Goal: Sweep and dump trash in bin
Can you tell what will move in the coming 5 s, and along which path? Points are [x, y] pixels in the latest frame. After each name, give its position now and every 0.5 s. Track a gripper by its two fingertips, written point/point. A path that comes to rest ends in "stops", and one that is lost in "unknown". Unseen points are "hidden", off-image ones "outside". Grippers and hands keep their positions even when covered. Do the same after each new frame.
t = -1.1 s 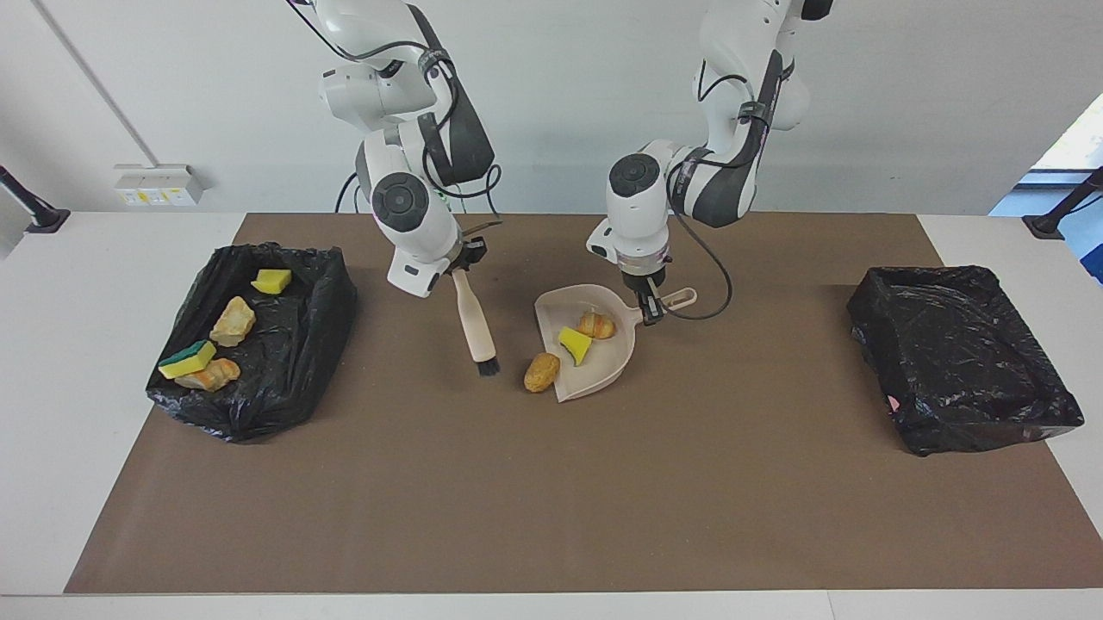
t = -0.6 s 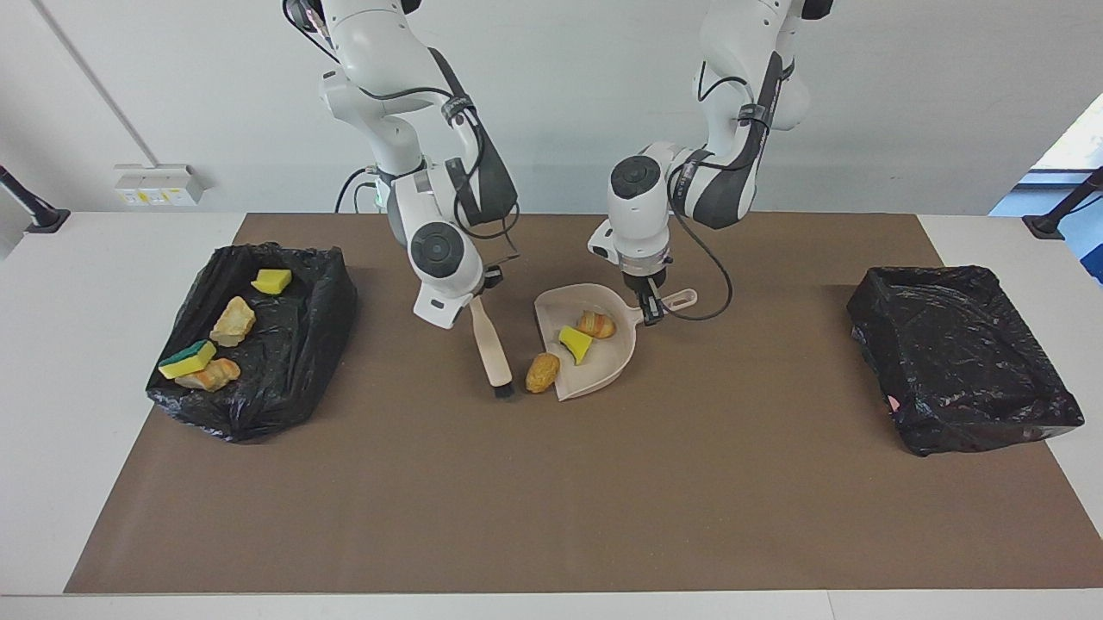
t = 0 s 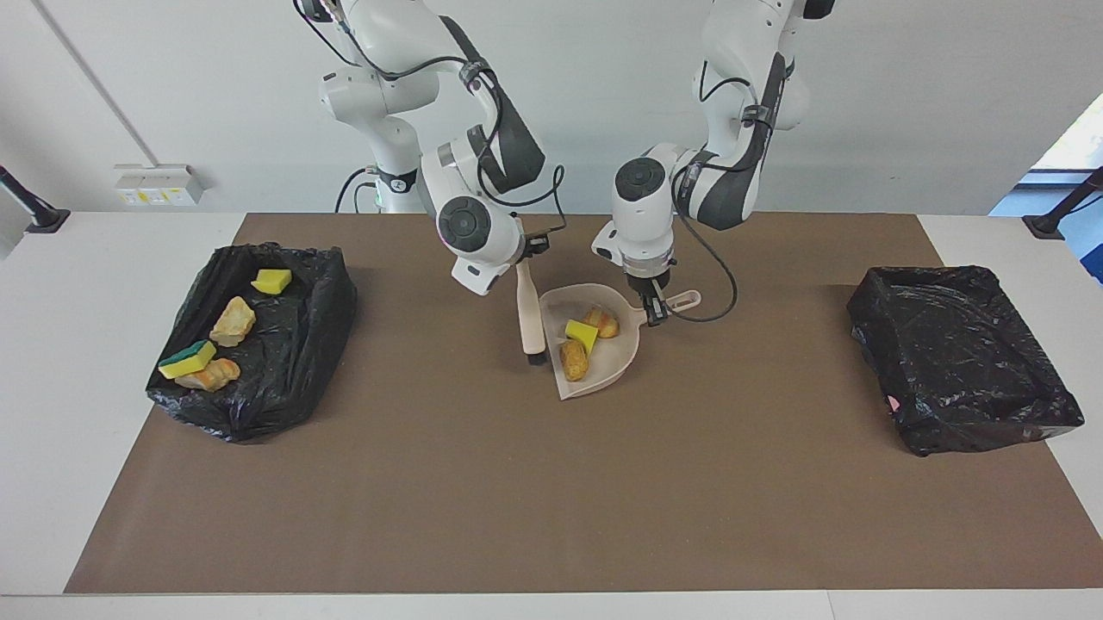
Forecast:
beige hand brush with black bristles: [529, 308] [496, 248] [548, 238] [562, 248] stops
beige dustpan: [600, 338] [631, 344] [710, 348] [840, 347] [960, 335] [1013, 323] [1022, 315] [1044, 305] [1041, 314] [972, 350] [830, 385]
oblong golden bread piece: [572, 358] [605, 367] [684, 372] [828, 374] [953, 361] [981, 353] [949, 363] [932, 375] [932, 375] [932, 375] hidden
yellow sponge piece: [581, 334] [614, 341] [689, 343] [818, 343] [935, 331] [964, 325] [950, 328] [950, 334] [951, 338] hidden hidden
small croissant: [600, 322] [632, 329] [710, 331] [833, 327] [949, 313] [976, 304] [945, 304] [929, 309] [927, 312] hidden hidden
robot's left gripper: [649, 313]/[653, 325] [683, 322]/[687, 335] [766, 323]/[772, 336] [928, 301]/[943, 312] [1055, 277]/[1074, 287] [1083, 276]/[1098, 289] outside outside outside [987, 309]/[1005, 322] [786, 337]/[803, 346]
robot's right gripper: [517, 256]/[529, 253] [494, 198]/[506, 198] [541, 196]/[553, 196] [559, 215]/[570, 215] [556, 219]/[567, 219] [555, 223]/[567, 222] [548, 229]/[581, 226] [497, 279]/[543, 278] [427, 275]/[481, 280] [319, 238]/[380, 245] [245, 201]/[306, 208]

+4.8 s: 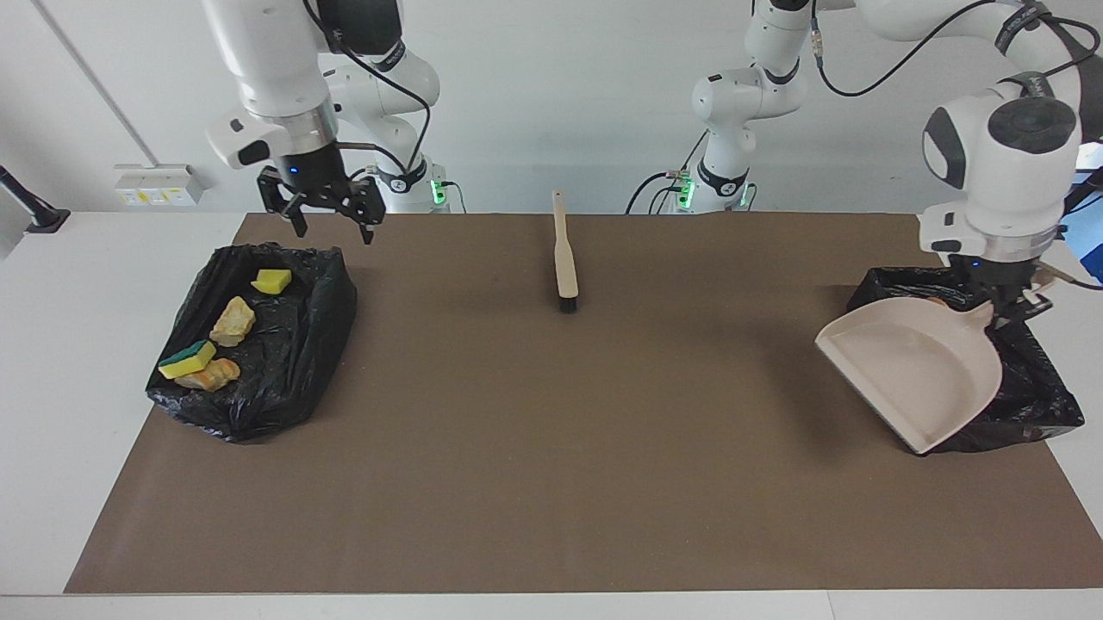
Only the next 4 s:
beige dustpan: [922, 367] [708, 409] [620, 418] [591, 420] [579, 419] stops
robot's left gripper: [873, 324]/[890, 336] [709, 351]/[726, 357] [625, 356]/[641, 360] [576, 368]/[593, 369] [562, 366]/[580, 366] [561, 368]/[608, 365] [684, 342]/[736, 334] [781, 257]/[837, 254] [845, 218]/[905, 215]

